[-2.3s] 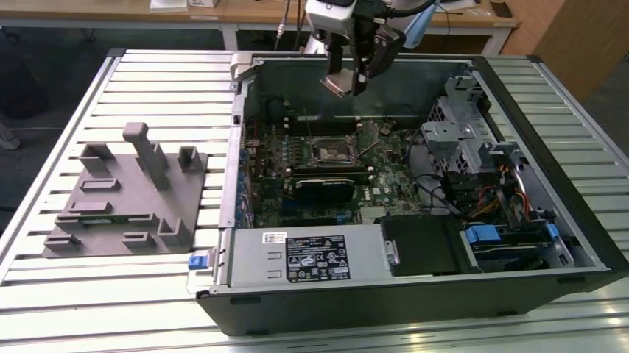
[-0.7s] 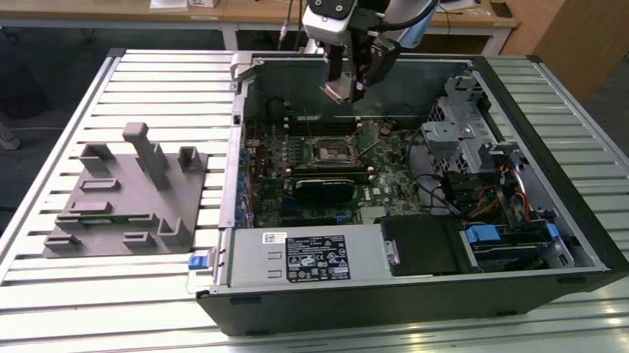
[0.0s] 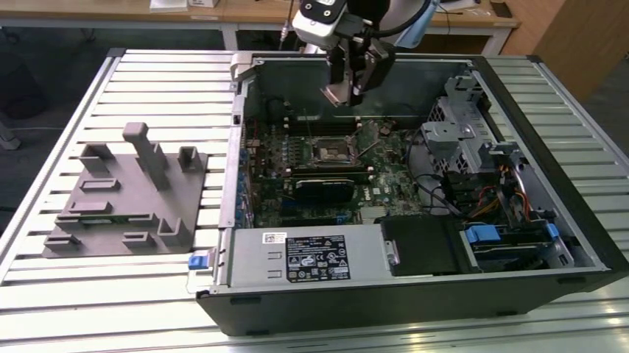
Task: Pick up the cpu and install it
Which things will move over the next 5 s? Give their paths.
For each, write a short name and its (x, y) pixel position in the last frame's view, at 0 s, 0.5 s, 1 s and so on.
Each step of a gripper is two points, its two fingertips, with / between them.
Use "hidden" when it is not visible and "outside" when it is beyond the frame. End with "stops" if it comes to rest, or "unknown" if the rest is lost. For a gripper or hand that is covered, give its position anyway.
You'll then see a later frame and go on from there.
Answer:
square silver CPU: (341, 93) (341, 96) (341, 98) (341, 99) (341, 100) (342, 102) (342, 104) (341, 105) (340, 107) (340, 110) (340, 113)
gripper: (353, 108)/(336, 90) (352, 111)/(337, 92) (351, 113)/(338, 94) (350, 115)/(339, 95) (350, 116)/(340, 97) (350, 118)/(340, 99) (349, 120)/(341, 101) (348, 121)/(341, 102) (346, 123)/(340, 104) (345, 127)/(340, 108) (344, 129)/(339, 110)

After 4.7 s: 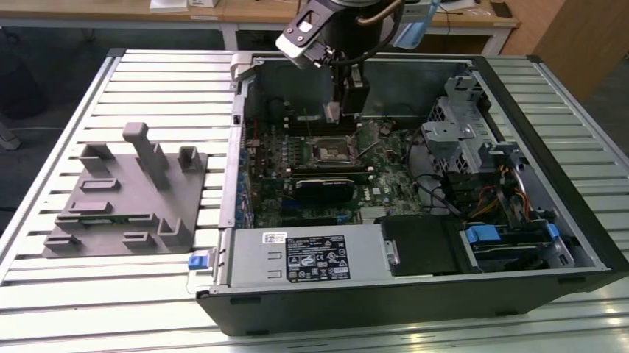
square silver CPU: (340, 112) (340, 113) (339, 115) (338, 117) (338, 119) (337, 121) (336, 124) (336, 127) (335, 131) (335, 133) (335, 136)
gripper: (344, 128)/(340, 109) (343, 129)/(339, 110) (343, 130)/(338, 112) (342, 132)/(337, 114) (341, 132)/(336, 115) (340, 135)/(336, 117) (339, 139)/(335, 121) (338, 142)/(335, 125) (338, 145)/(334, 127) (338, 147)/(334, 130) (337, 150)/(334, 133)

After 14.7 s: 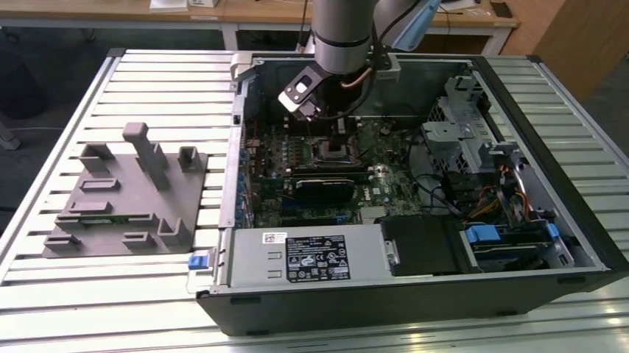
gripper: (334, 156)/(332, 141) (334, 150)/(333, 145) (334, 146)/(334, 146) (334, 145)/(334, 145) (334, 145)/(334, 144) (334, 144)/(334, 143) (335, 139)/(335, 139) (336, 132)/(336, 132) (337, 128)/(337, 127) (337, 131)/(337, 131) (347, 132)/(347, 131)

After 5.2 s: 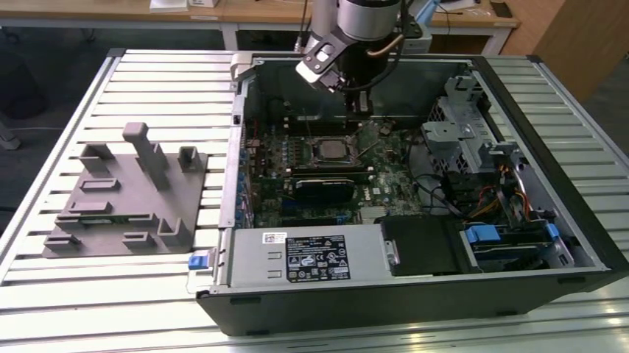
gripper: (350, 132)/(350, 131) (355, 132)/(355, 132) (359, 132)/(359, 132) (366, 132)/(366, 131) (370, 131)/(370, 131) (374, 131)/(374, 131) (378, 130)/(378, 130) (381, 129)/(381, 129) stops

